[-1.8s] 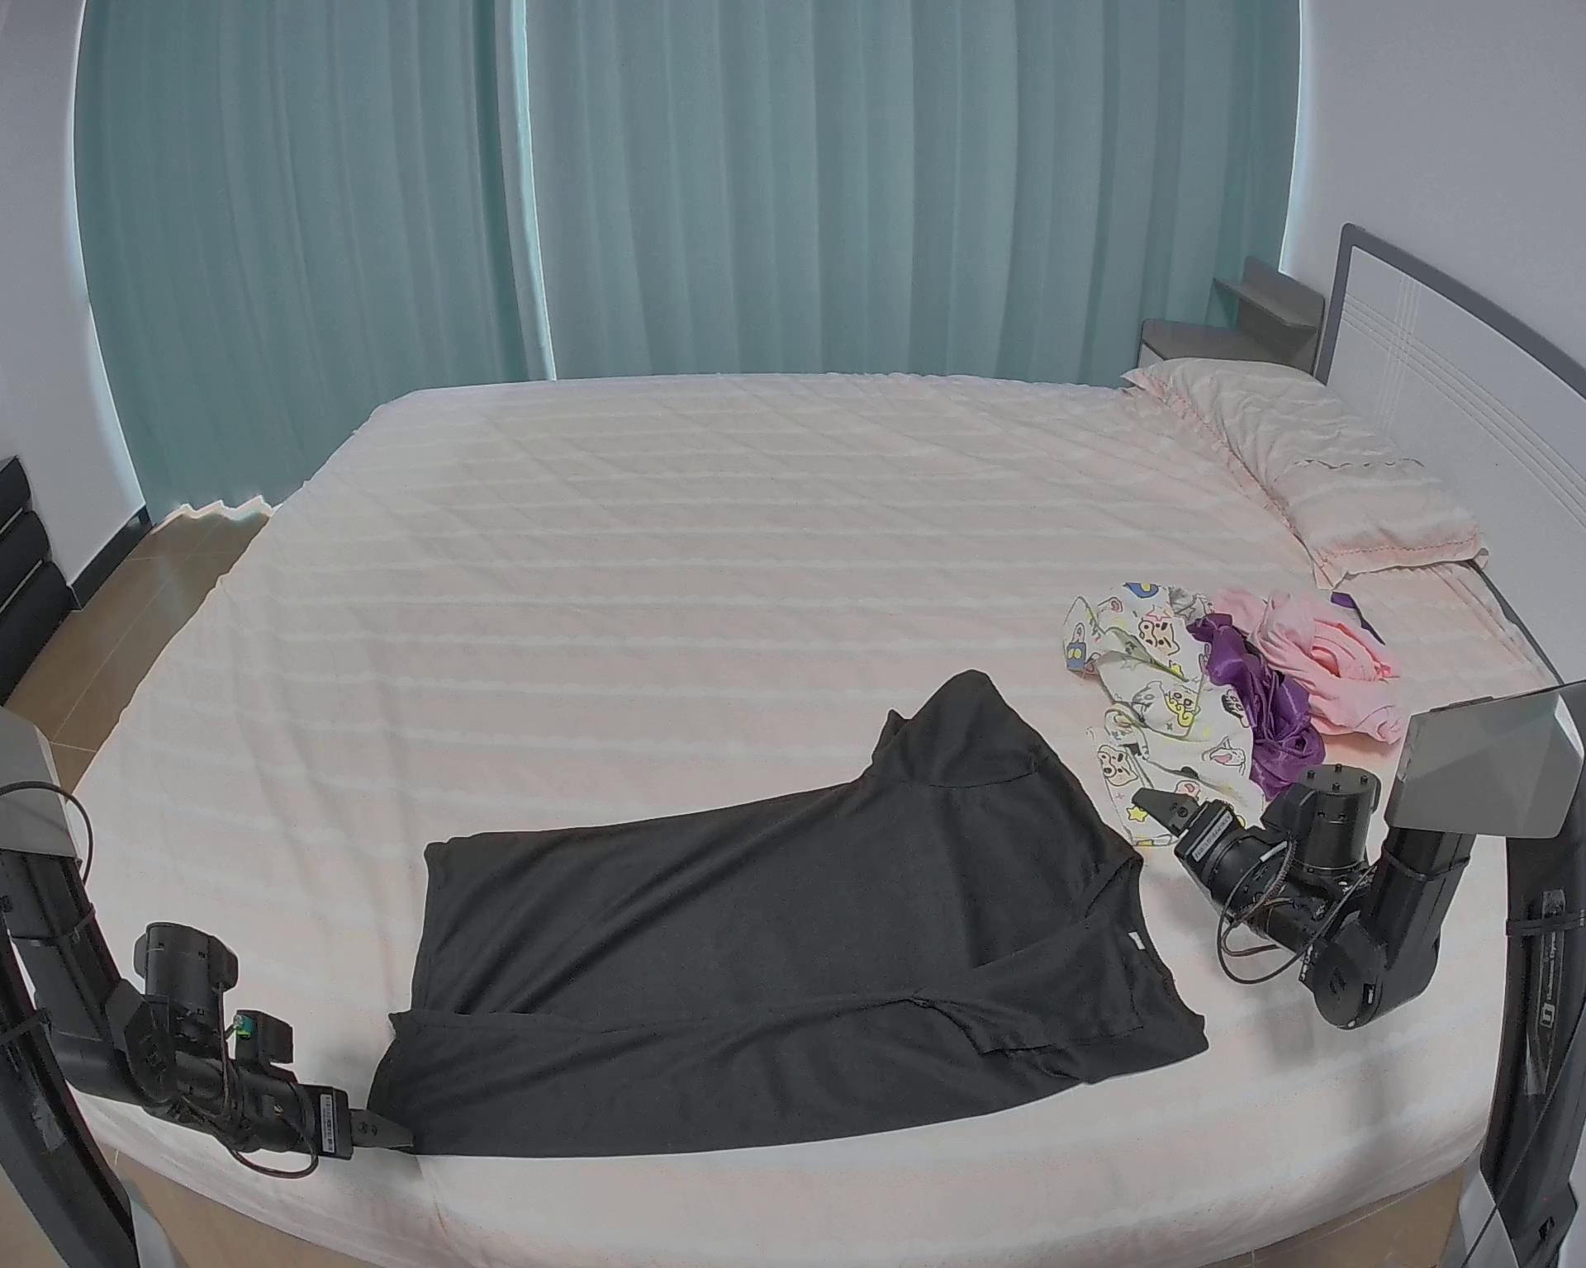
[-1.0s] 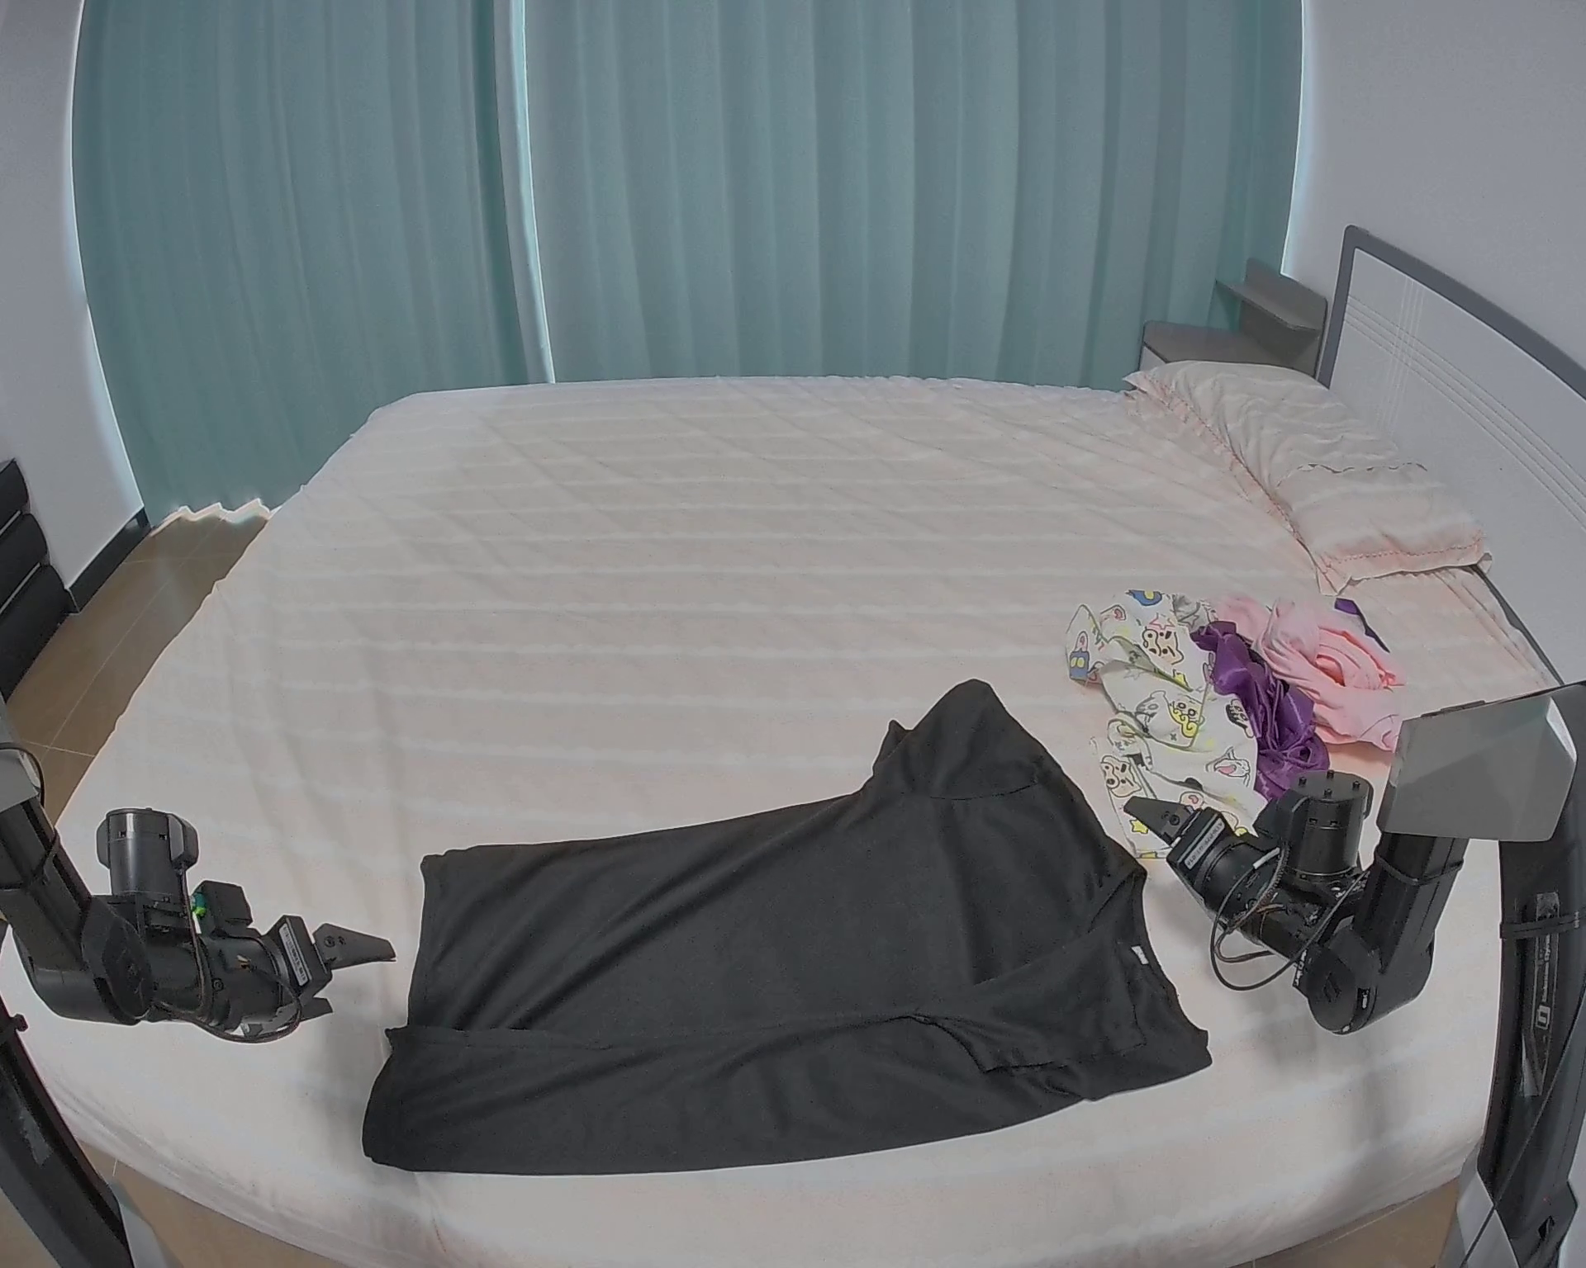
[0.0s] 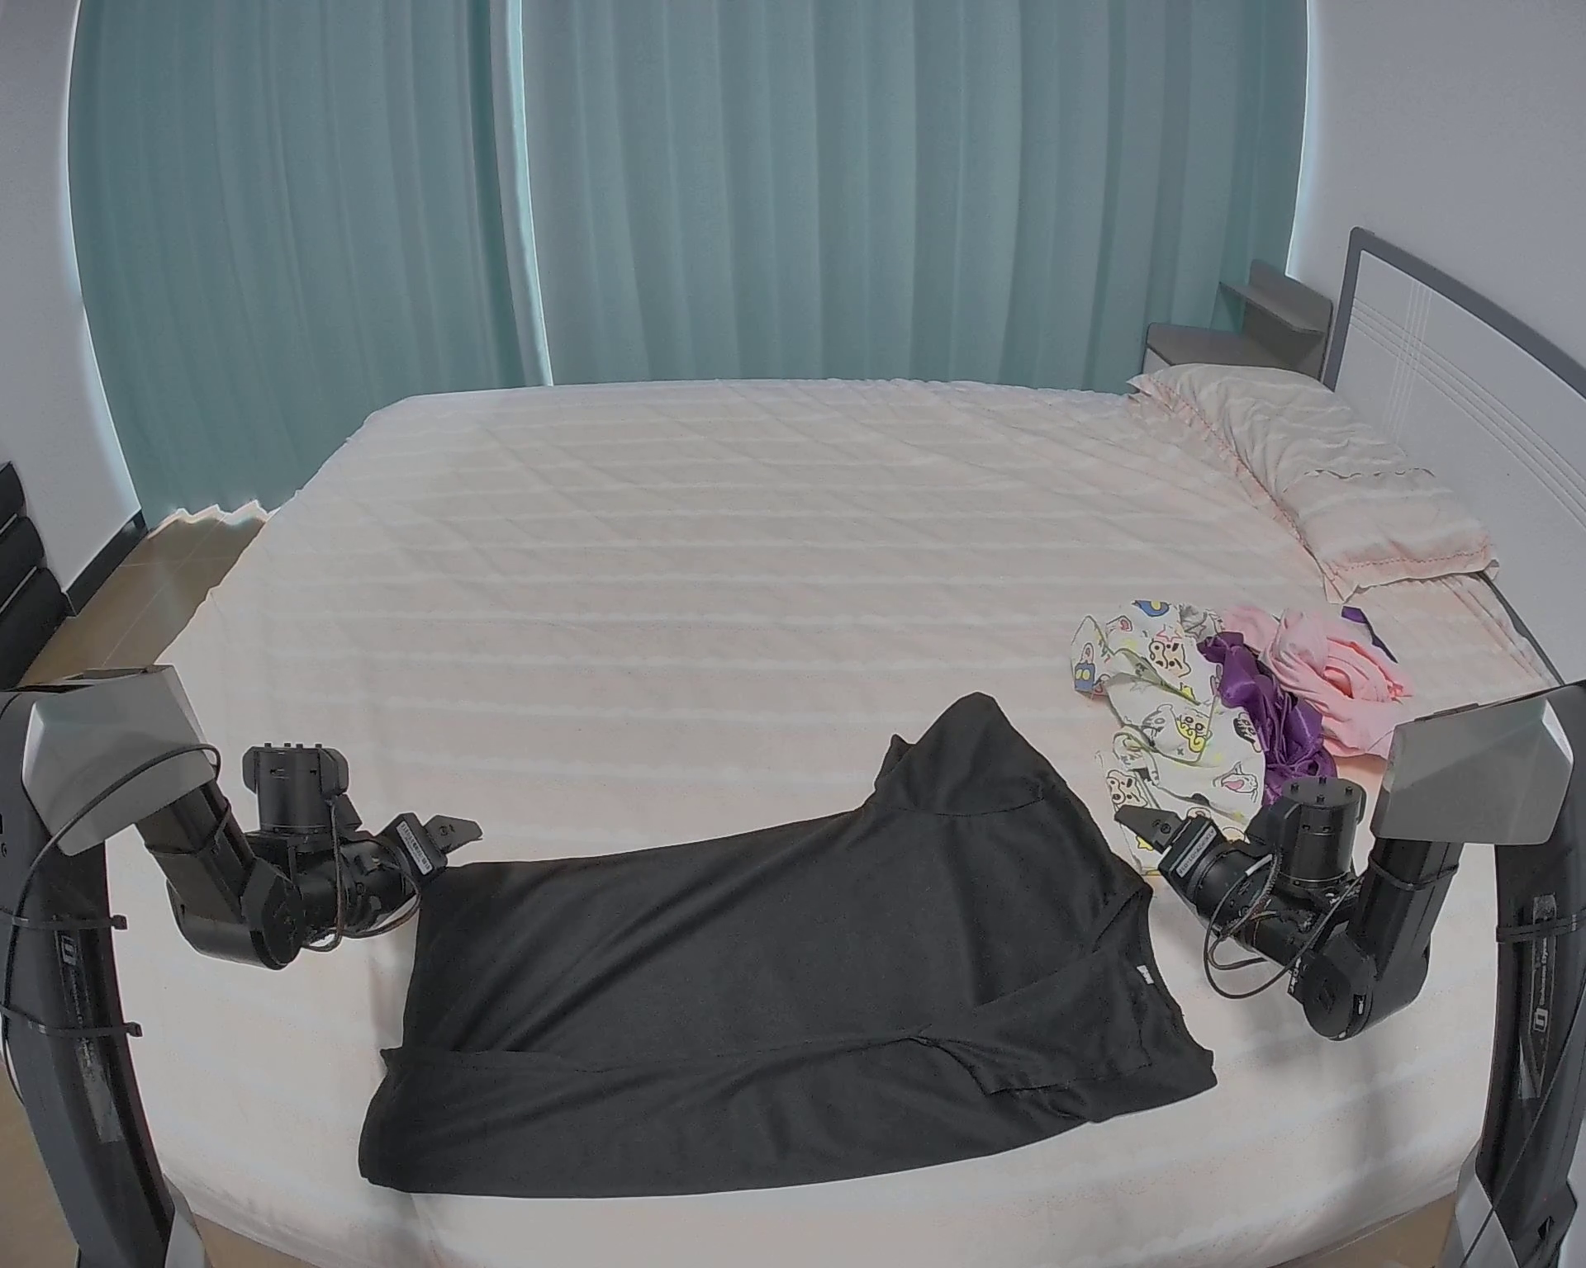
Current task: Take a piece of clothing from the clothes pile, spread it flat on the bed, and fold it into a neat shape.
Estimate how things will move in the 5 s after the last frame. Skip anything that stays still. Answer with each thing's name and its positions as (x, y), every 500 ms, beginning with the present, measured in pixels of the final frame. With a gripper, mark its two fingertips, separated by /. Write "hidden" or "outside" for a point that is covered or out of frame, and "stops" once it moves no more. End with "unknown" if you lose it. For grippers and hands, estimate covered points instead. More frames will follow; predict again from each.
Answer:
black T-shirt: (815, 983) (815, 983) (812, 980) (809, 976) (808, 976) (808, 976) (803, 966) (800, 961) (793, 958) (790, 972) (790, 1006)
robot's left gripper: (408, 888)/(475, 832) (436, 879)/(467, 856) (438, 844)/(443, 840) (427, 830)/(431, 826) (427, 836)/(430, 831) (427, 841)/(430, 837) (410, 811)/(414, 806) (407, 807)/(411, 803) (401, 800)/(405, 796) (377, 825)/(382, 821) (376, 871)/(381, 868)
robot's right gripper: (1123, 812)/(1173, 874) (1120, 815)/(1170, 876) (1076, 780)/(1140, 832) (1022, 725)/(1098, 757) (974, 732)/(1049, 754) (1014, 752)/(1018, 754) (1044, 726)/(1048, 727) (1056, 711)/(1060, 712) (1073, 724)/(1077, 726) (1092, 751)/(1096, 752) (1108, 795)/(1112, 796)

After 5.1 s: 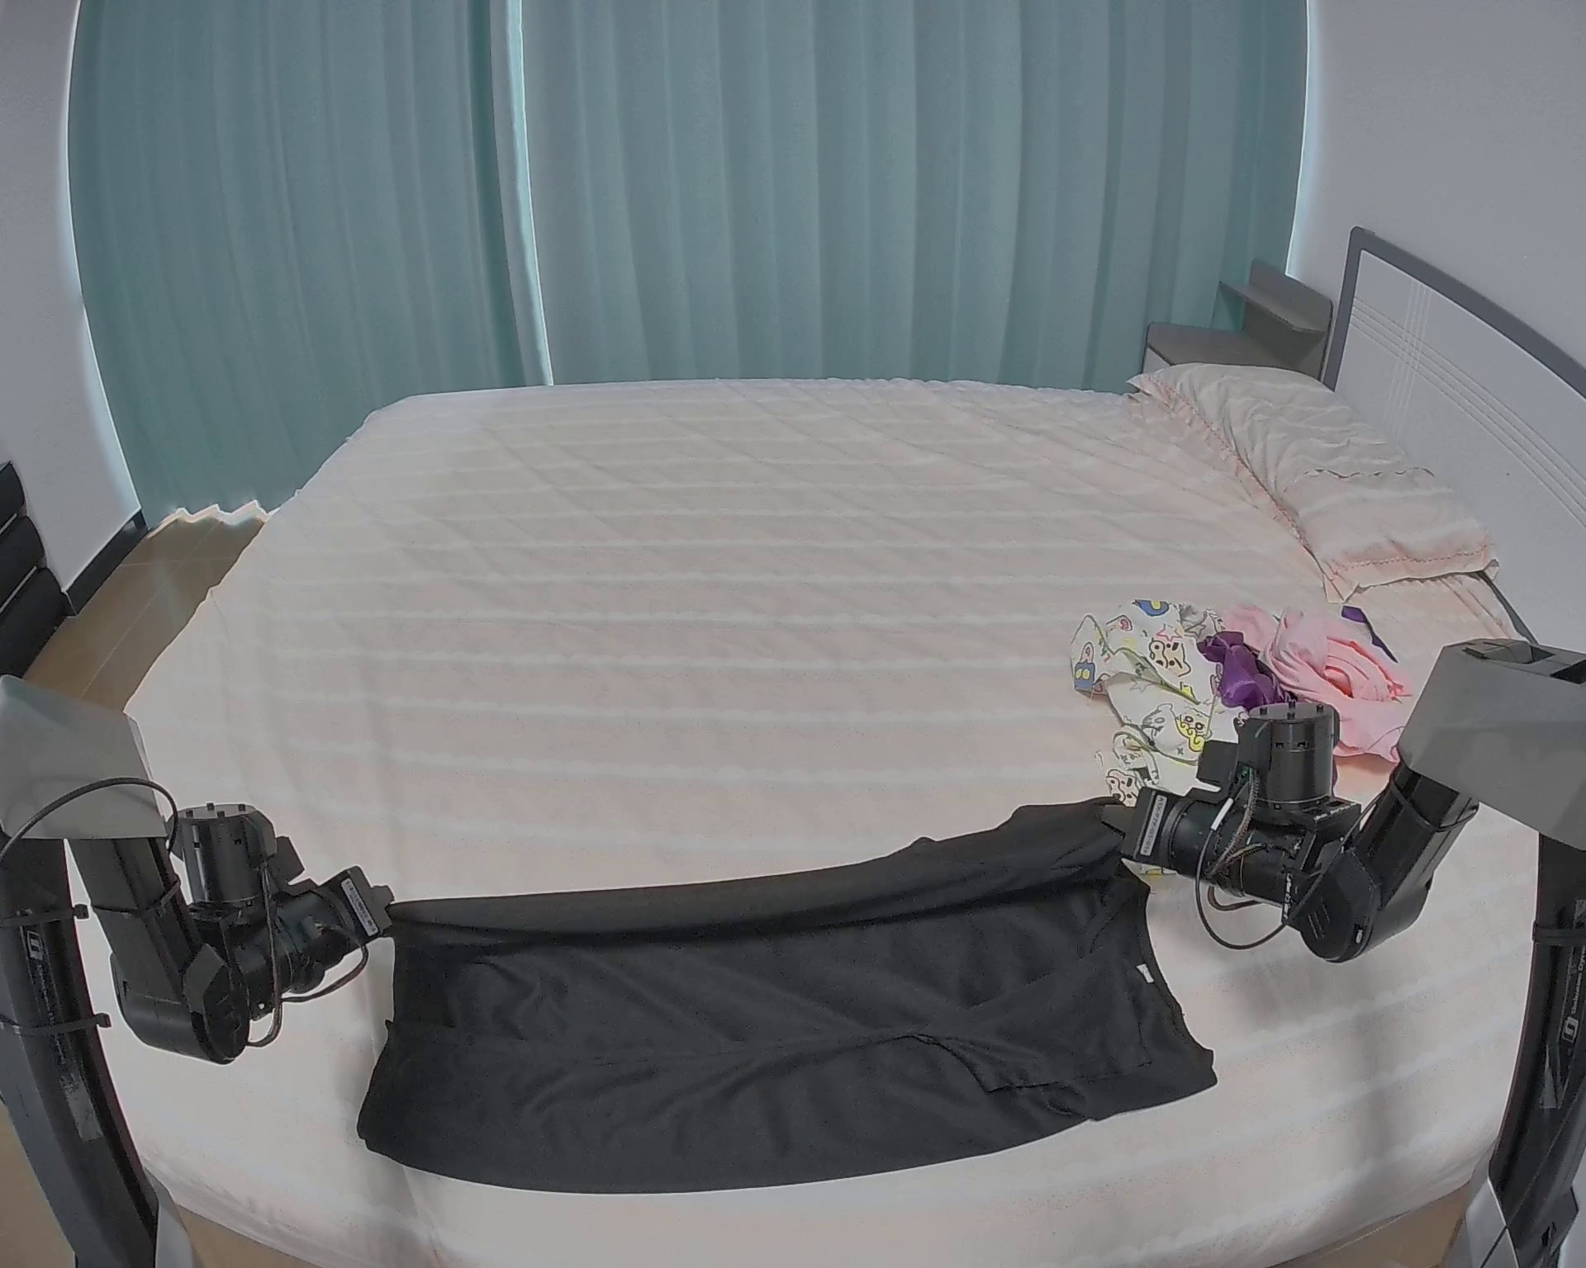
robot's left gripper: (381, 895)/(386, 892) (390, 985)/(396, 984) (404, 1049)/(412, 1048) (363, 1073)/(447, 1054) (347, 1027)/(387, 951) (351, 996)/(372, 903) (352, 1000)/(374, 908) (354, 1000)/(375, 908) (355, 1002)/(376, 909) (355, 1002)/(377, 910) (342, 986)/(368, 896)
robot's right gripper: (1113, 809)/(1117, 810) (1124, 887)/(1128, 887) (1121, 938)/(1133, 939) (1112, 907)/(1191, 916) (1073, 859)/(1144, 894) (1054, 847)/(1116, 895) (1075, 819)/(1134, 868) (1046, 877)/(1116, 904) (1082, 932)/(1099, 937) (1115, 955)/(1119, 956) (1090, 934)/(1161, 946)

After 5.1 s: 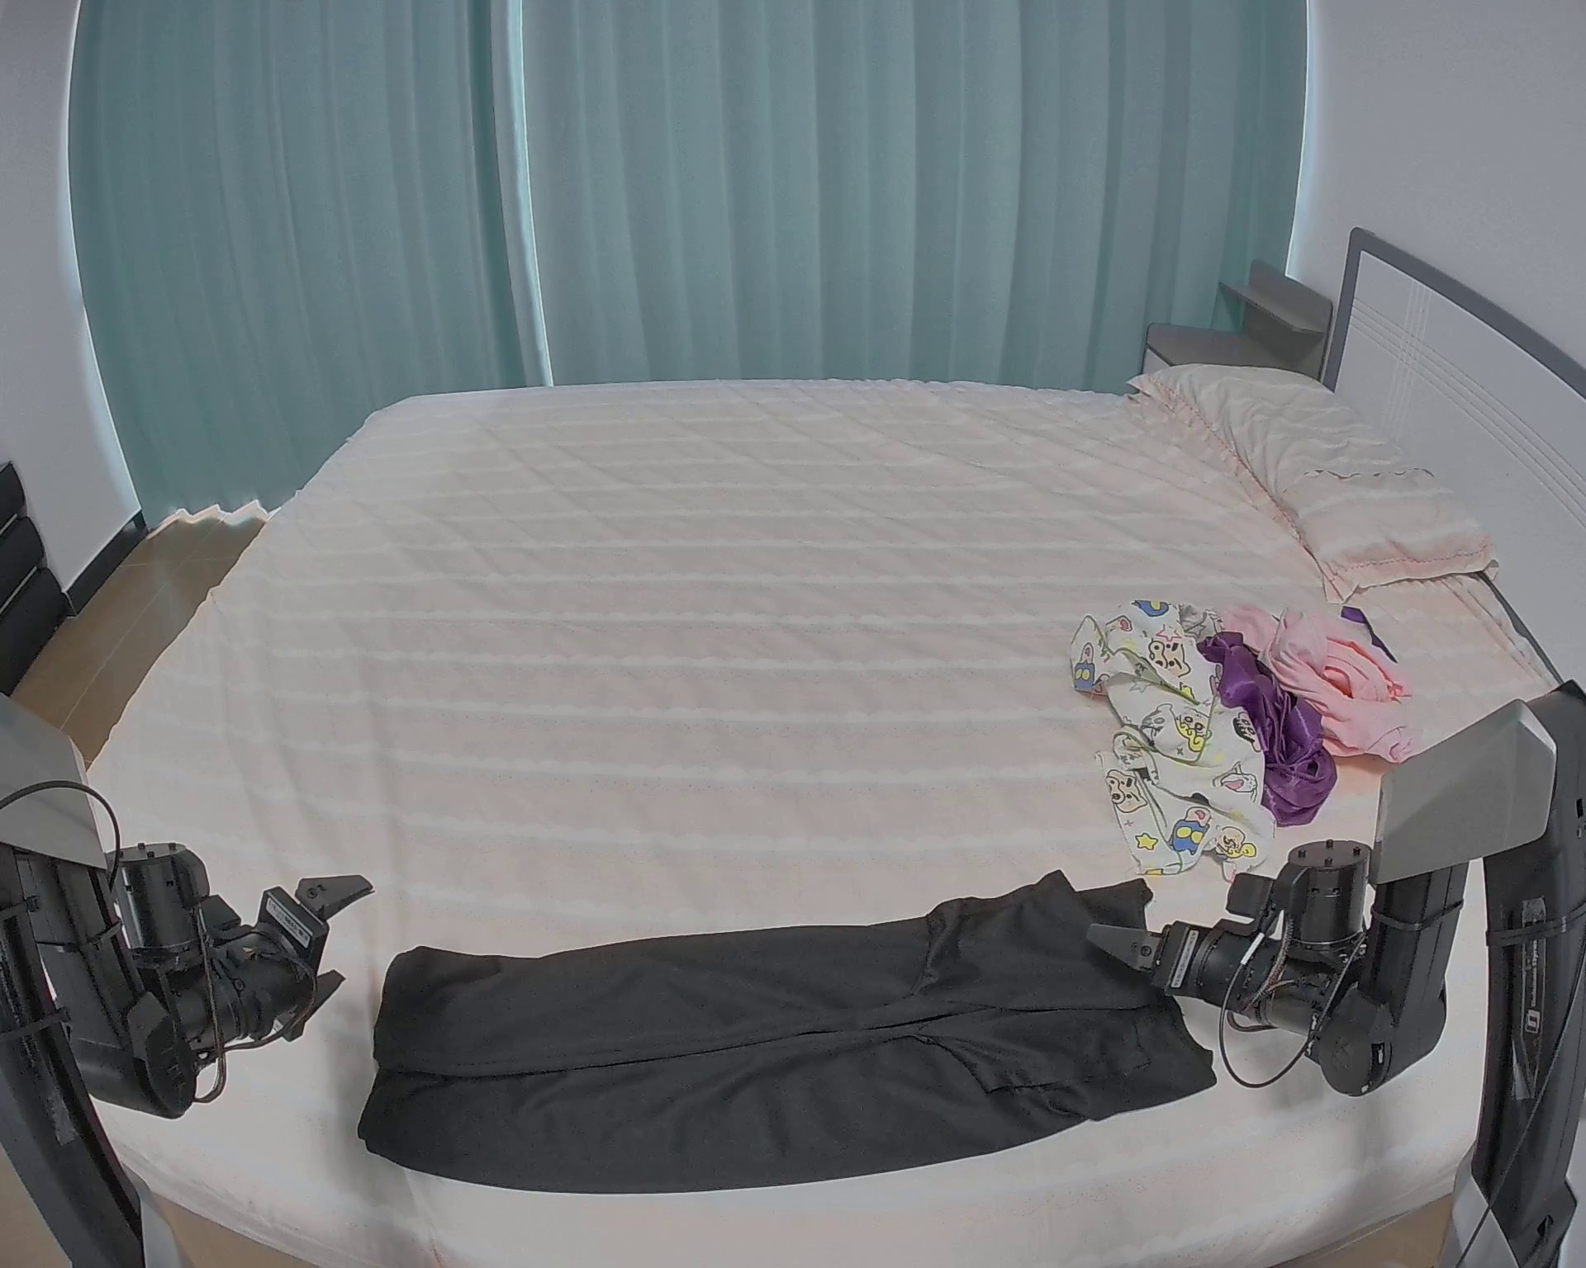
black T-shirt: (790, 1045) (790, 1045) (790, 1045) (790, 1045) (790, 1045) (788, 1044) (786, 1043) (786, 1036) (786, 1003) (791, 977) (796, 951)
robot's left gripper: (339, 976)/(366, 886) (374, 948)/(423, 871) (388, 960)/(457, 907) (405, 961)/(444, 934) (401, 930)/(405, 927) (379, 925)/(383, 922) (358, 954)/(413, 904) (351, 1015)/(403, 943) (358, 1064)/(418, 1005) (367, 1076)/(433, 1023) (391, 1041)/(430, 1008)
robot's right gripper: (1094, 928)/(1166, 941) (1104, 905)/(1172, 927) (1102, 905)/(1169, 928) (1099, 910)/(1167, 932) (1098, 913)/(1165, 935) (1099, 912)/(1166, 935) (1099, 915)/(1166, 938) (1099, 914)/(1166, 937) (1115, 892)/(1180, 917) stops

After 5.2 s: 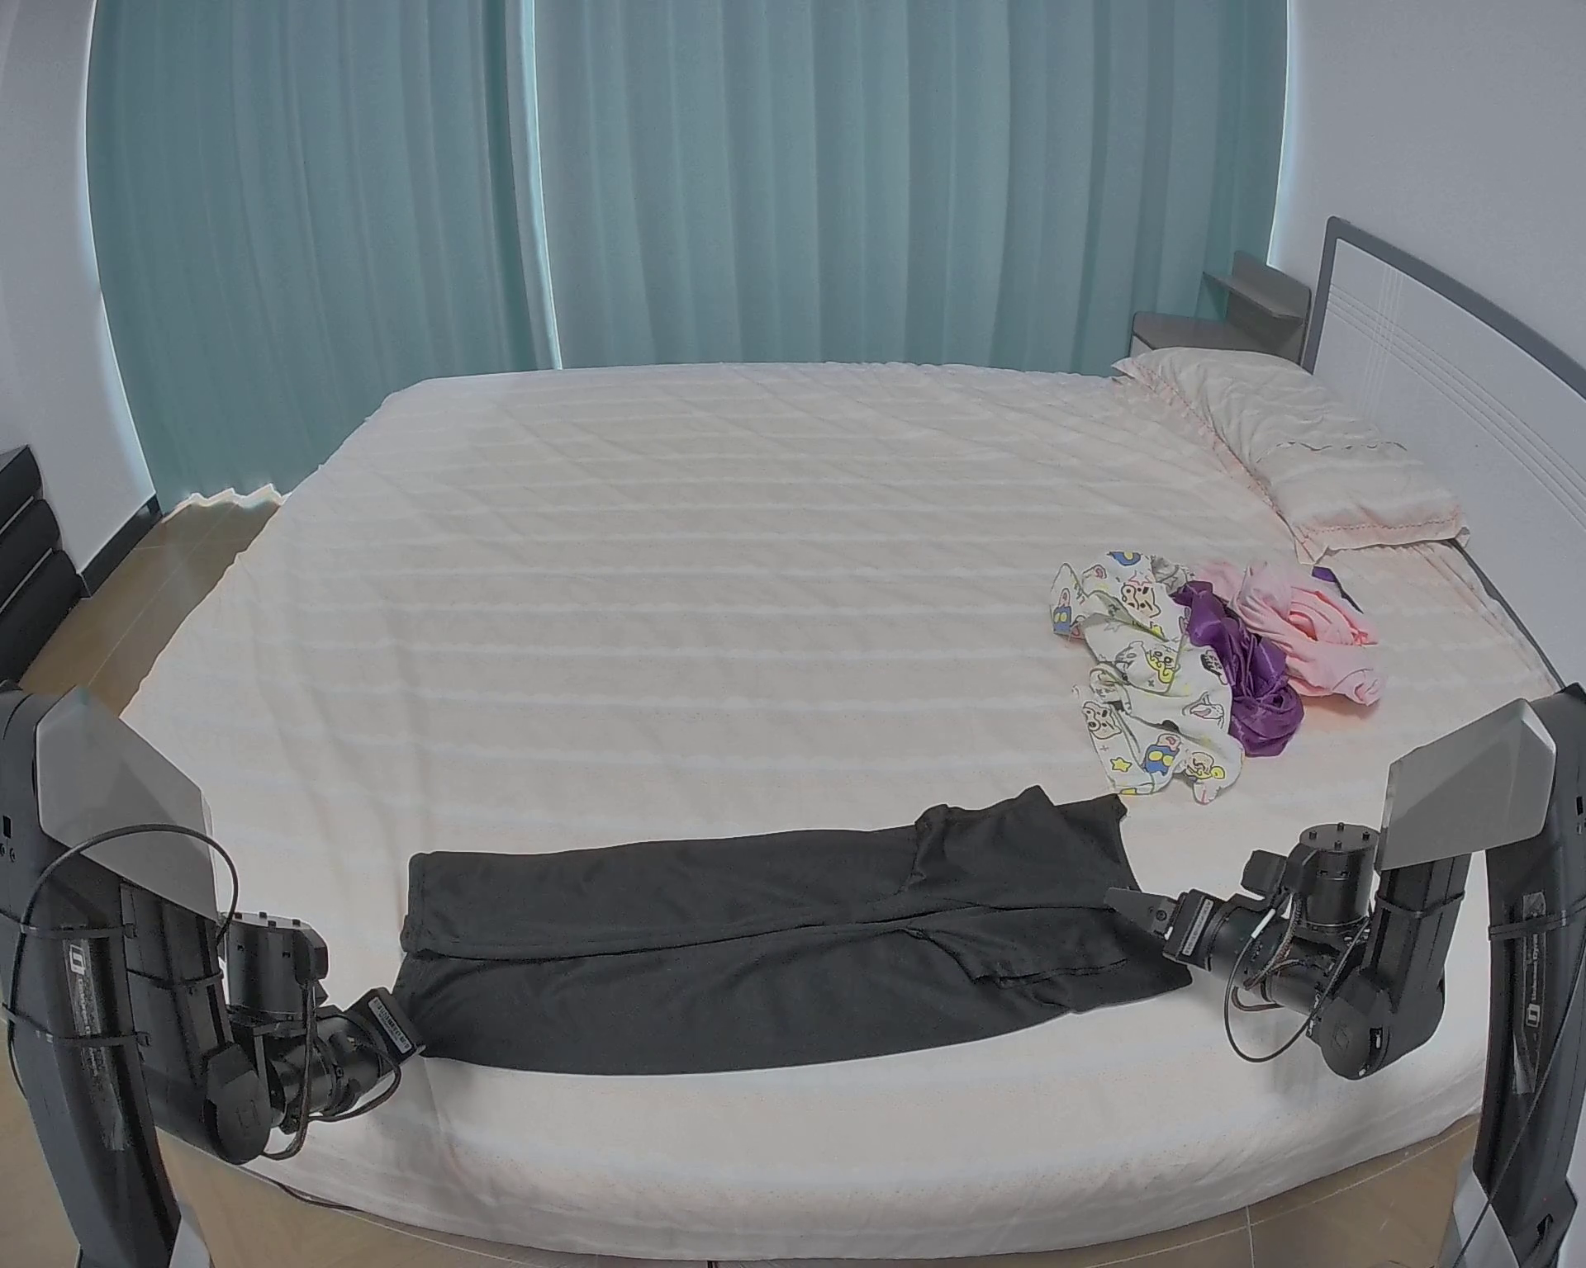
black T-shirt: (798, 941) (795, 942) (793, 944) (793, 945) (793, 946) (796, 956) (799, 966) (803, 978) stops
robot's left gripper: (406, 1035)/(410, 1032) (401, 1062)/(405, 1059) (402, 1058)/(406, 1055) (402, 1057)/(406, 1054) (402, 1057)/(406, 1054) (395, 1060)/(400, 1058) (390, 1068)/(395, 1066) (385, 1084)/(399, 1077) (339, 1070)/(417, 1024) (356, 981)/(422, 932) (387, 937)/(451, 890)
robot's right gripper: (1113, 892)/(1178, 916) (1113, 893)/(1178, 917) (1119, 921)/(1187, 947) (1123, 941)/(1192, 969) (1159, 990)/(1164, 992) (1179, 1014)/(1184, 1015) (1191, 1049)/(1196, 1049) (1194, 1068)/(1202, 1066) (1180, 1038)/(1262, 1029) (1209, 980)/(1287, 978) (1199, 989)/(1278, 986)

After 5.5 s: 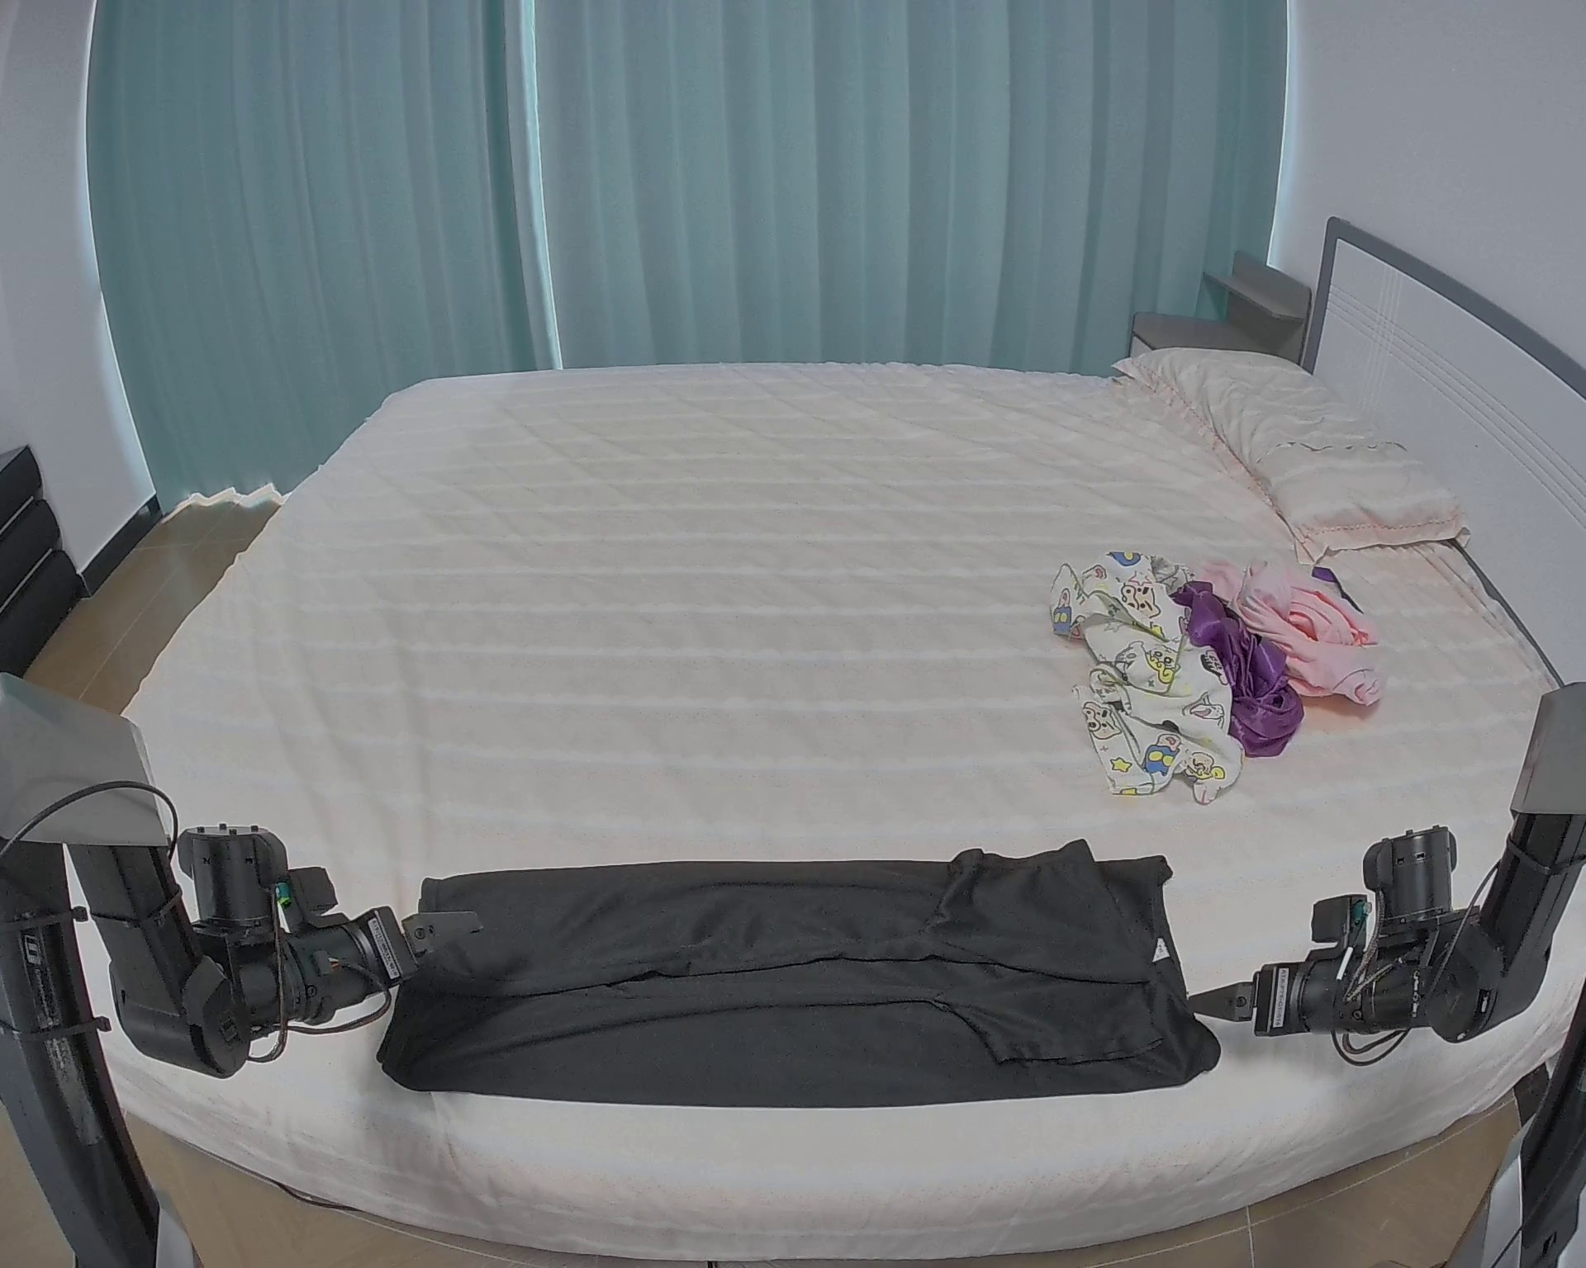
black T-shirt: (803, 978) (803, 978) (803, 978) (803, 978) (803, 978) (803, 978) (803, 978) (815, 978) (828, 978) stops
robot's left gripper: (404, 954)/(473, 920) (406, 959)/(476, 929) (410, 968)/(481, 944) (396, 954)/(471, 935) (414, 953)/(488, 937) (432, 958)/(502, 944) (448, 946)/(454, 945) (439, 944)/(445, 942) (468, 947)/(476, 945) (547, 900)/(556, 897) (604, 911)/(615, 910)

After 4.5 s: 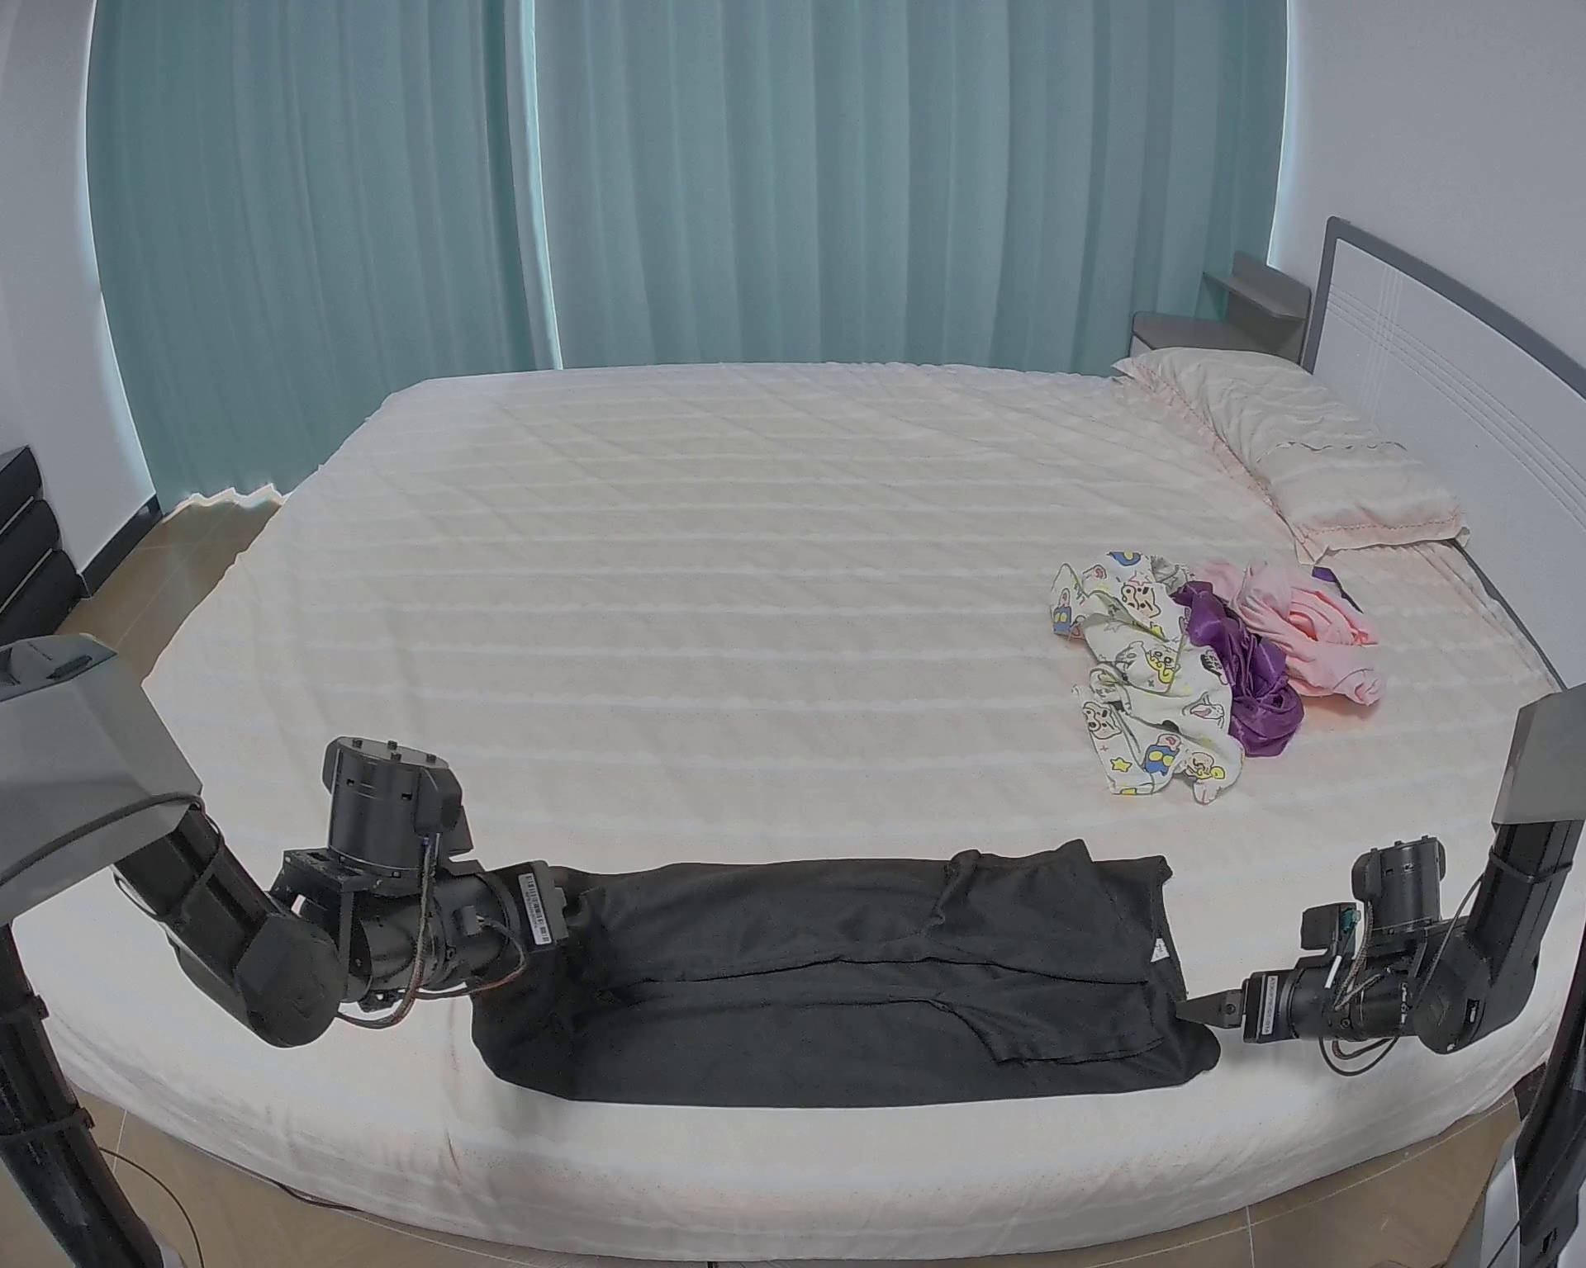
black T-shirt: (840, 978) (838, 979) (794, 983) (722, 987) (643, 990) (619, 999) (621, 1001) (625, 994) (629, 962) (689, 958) (763, 960)
robot's left gripper: (547, 900)/(556, 897) (604, 911)/(615, 910) (649, 902)/(660, 900) (701, 903)/(712, 901) (730, 899)/(741, 896) (698, 923)/(795, 895) (711, 905)/(830, 858) (600, 978)/(704, 912) (569, 1014)/(650, 931) (518, 991)/(579, 898) (502, 988)/(555, 893)
robot's right gripper: (1182, 1005)/(1263, 999) (1187, 995)/(1267, 990) (1187, 995)/(1267, 990) (1186, 996)/(1266, 991) (1186, 997)/(1266, 992) (1184, 999)/(1264, 993) (1183, 1000)/(1264, 993) (1168, 994)/(1249, 992) (1109, 932)/(1195, 959) (995, 887)/(1089, 921) (889, 855)/(985, 899)

